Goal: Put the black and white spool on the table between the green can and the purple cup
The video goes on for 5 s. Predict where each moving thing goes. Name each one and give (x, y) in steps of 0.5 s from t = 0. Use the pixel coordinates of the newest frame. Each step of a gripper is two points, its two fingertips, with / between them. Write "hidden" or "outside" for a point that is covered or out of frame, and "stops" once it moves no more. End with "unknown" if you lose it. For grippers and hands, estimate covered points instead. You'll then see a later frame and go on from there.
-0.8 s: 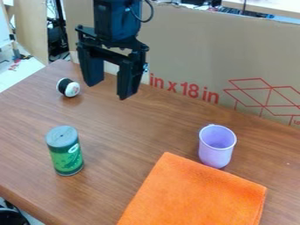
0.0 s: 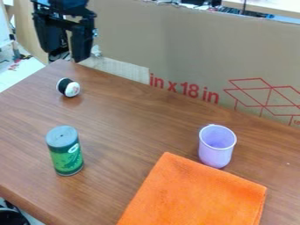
black and white spool: (68, 87) (68, 87) (68, 87) (68, 87) (68, 87) (68, 87) (96, 98) (130, 111) (140, 126) (141, 133) (142, 132)
black robot gripper: (51, 50)/(82, 60) (43, 45)/(66, 56) (50, 61)/(67, 68) (54, 72)/(69, 80) (57, 83)/(72, 91) (60, 90)/(73, 96) (88, 101)/(100, 108) (122, 115)/(135, 123) (132, 130)/(147, 138) (130, 122)/(151, 133) (117, 91)/(142, 103)

